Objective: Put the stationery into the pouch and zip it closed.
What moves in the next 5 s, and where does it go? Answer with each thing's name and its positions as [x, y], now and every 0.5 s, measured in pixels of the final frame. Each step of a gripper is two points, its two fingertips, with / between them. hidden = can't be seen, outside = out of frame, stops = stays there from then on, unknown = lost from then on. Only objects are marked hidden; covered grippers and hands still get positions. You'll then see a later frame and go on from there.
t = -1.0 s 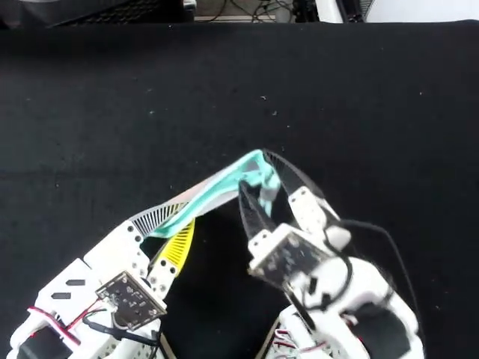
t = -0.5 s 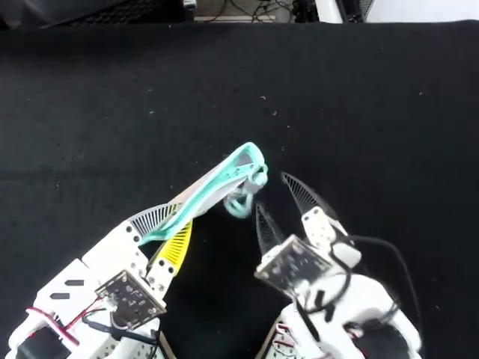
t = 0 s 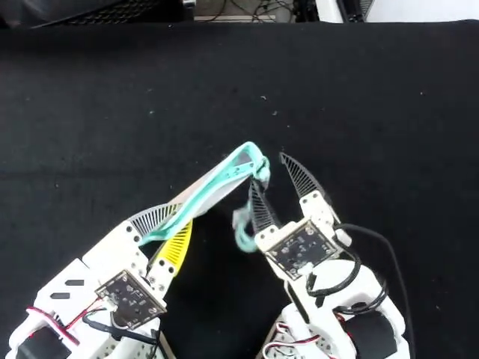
translucent zip pouch with mint trim: [208, 191] [206, 190] [205, 190] [208, 190] [209, 191] [194, 179] [96, 123] [70, 111] [82, 115] [142, 141] [175, 162]
left gripper: [184, 203]/[192, 212] [183, 202]/[191, 212] [182, 202]/[191, 212] [185, 203]/[193, 212] [186, 203]/[194, 213] [169, 185]/[179, 193] [81, 129]/[95, 136] [62, 92]/[76, 97] [88, 70]/[100, 75] [176, 92]/[189, 100] [214, 117]/[241, 122]
right gripper: [252, 179]/[281, 153] [250, 173]/[270, 150] [250, 169]/[263, 153] [266, 158]/[276, 144] [298, 138]/[305, 134] [305, 140]/[335, 132] [305, 165]/[321, 164] [305, 177]/[315, 177] [304, 182]/[314, 182] stops

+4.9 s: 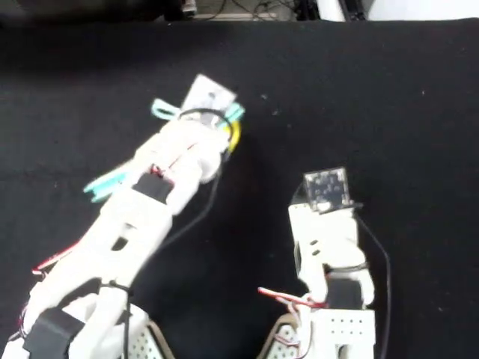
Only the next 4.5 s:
translucent zip pouch with mint trim: [165, 154] [215, 196] [215, 201] [215, 206] [215, 212] stops
left gripper: [217, 114]/[237, 123] [204, 129]/[258, 114] [168, 155]/[207, 146] [131, 182]/[156, 178] [94, 209]/[105, 209] [96, 212]/[106, 212] stops
right gripper: [305, 182]/[316, 182] [305, 182]/[316, 182] [306, 189]/[316, 188] [306, 196]/[317, 195] [307, 203]/[317, 202] [316, 210]/[326, 210] stops

